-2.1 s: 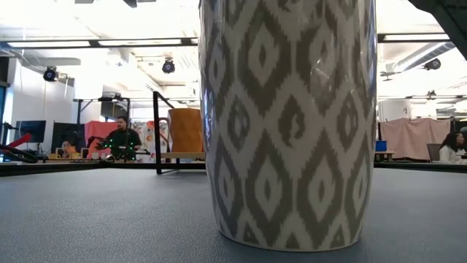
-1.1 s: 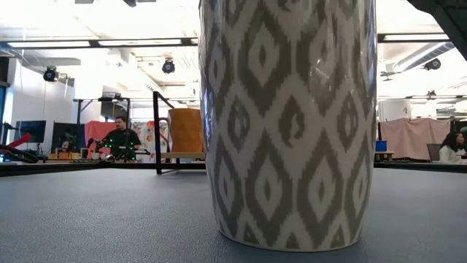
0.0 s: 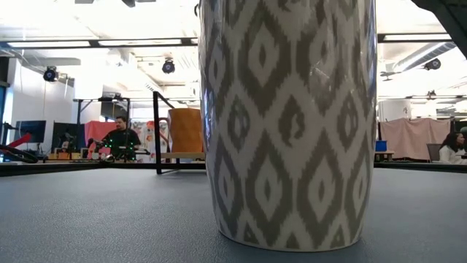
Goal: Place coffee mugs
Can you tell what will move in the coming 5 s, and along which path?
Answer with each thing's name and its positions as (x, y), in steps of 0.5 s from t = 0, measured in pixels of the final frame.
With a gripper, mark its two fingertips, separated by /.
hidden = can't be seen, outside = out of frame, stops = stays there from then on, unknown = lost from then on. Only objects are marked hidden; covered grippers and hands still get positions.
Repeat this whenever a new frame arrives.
robot's right gripper: (248, 102)/(253, 104) (246, 112)/(251, 114) (251, 120)/(251, 120) (260, 119)/(260, 119) (262, 120)/(262, 120) (261, 120)/(261, 120) (260, 126)/(260, 126) (260, 126)/(261, 126) (265, 124)/(266, 124) (263, 120)/(263, 119) (263, 113)/(263, 113)

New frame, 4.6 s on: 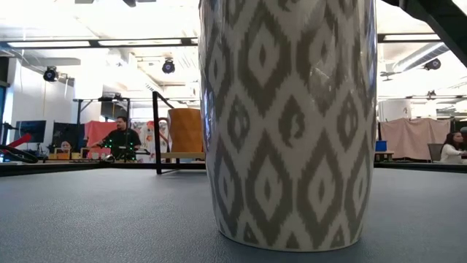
robot's left gripper: (132, 8)/(131, 5) (133, 8)/(131, 5) (134, 6)/(132, 1) outside outside outside outside outside outside stops
robot's right gripper: (263, 120)/(263, 119) (263, 108)/(263, 108) (260, 84)/(261, 86) (271, 61)/(267, 65) (284, 85)/(276, 87) (277, 101)/(269, 102) (279, 111)/(279, 111) (280, 119)/(280, 119) (280, 119)/(281, 120) (311, 117)/(306, 118) (323, 126)/(315, 127)

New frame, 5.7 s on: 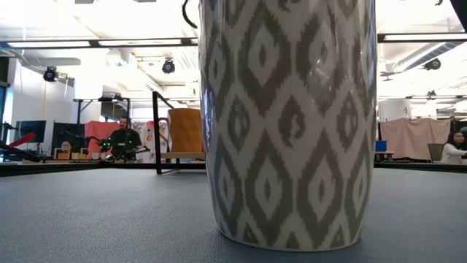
robot's right gripper: (298, 128)/(298, 128) (310, 113)/(305, 117) (310, 123)/(305, 125) (298, 116)/(297, 116) (278, 97)/(278, 97) (284, 113)/(284, 113) (285, 124)/(287, 124) (331, 109)/(325, 113) (325, 112)/(313, 114) (319, 131)/(308, 131) (306, 132)/(306, 132)

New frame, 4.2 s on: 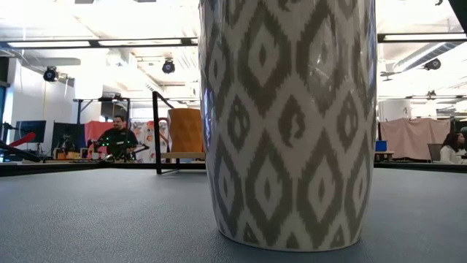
robot's right gripper: (322, 118)/(311, 118) (311, 136)/(304, 135) (289, 119)/(289, 119) (263, 107)/(264, 107) (266, 114)/(267, 114) (262, 116)/(267, 118) (261, 112)/(264, 113) (258, 112)/(261, 112) (257, 103)/(260, 105) (257, 74)/(259, 76) (279, 70)/(280, 72)

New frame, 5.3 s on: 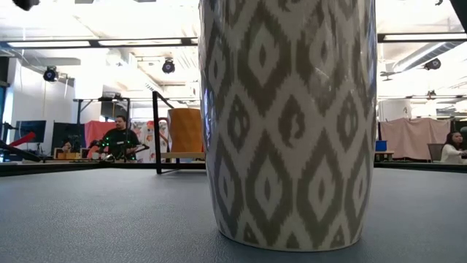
red and white lattice-patterned mug: hidden hidden hidden hidden hidden hidden (153, 138) (155, 140) (168, 143) (173, 145) (172, 145)
robot's left gripper: outside outside outside outside outside (81, 130)/(81, 130) (151, 134)/(151, 134) (156, 135)/(156, 135) (165, 133)/(167, 132) (174, 105)/(176, 103) (166, 92)/(168, 89)
robot's right gripper: (283, 74)/(283, 76) (283, 73)/(283, 75) (282, 73)/(282, 75) (281, 73)/(281, 75) (282, 73)/(282, 75) (288, 74)/(288, 76) (289, 74)/(289, 76) (291, 74)/(291, 76) (293, 75)/(292, 76) (299, 70)/(298, 72) (288, 12)/(286, 20)

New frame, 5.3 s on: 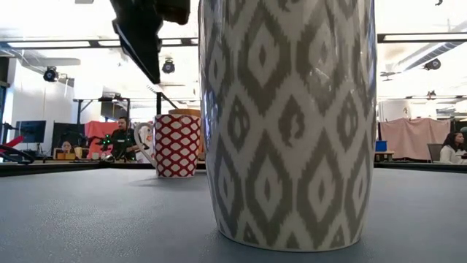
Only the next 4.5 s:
grey and white diamond-patterned mug: (287, 119) (287, 119) (287, 119) (295, 113) (309, 106) (311, 107) (260, 118) (247, 134) (248, 138) (249, 139)
robot's left gripper: (157, 82)/(157, 77) (133, 76)/(131, 71) (128, 78)/(125, 74) stops
robot's right gripper: outside outside (288, 2)/(288, 35) (299, 50)/(298, 74) (292, 72)/(292, 79) (288, 70)/(288, 70) (253, 92)/(253, 92) (249, 116)/(249, 116) (251, 119)/(251, 119) (252, 119)/(252, 119)

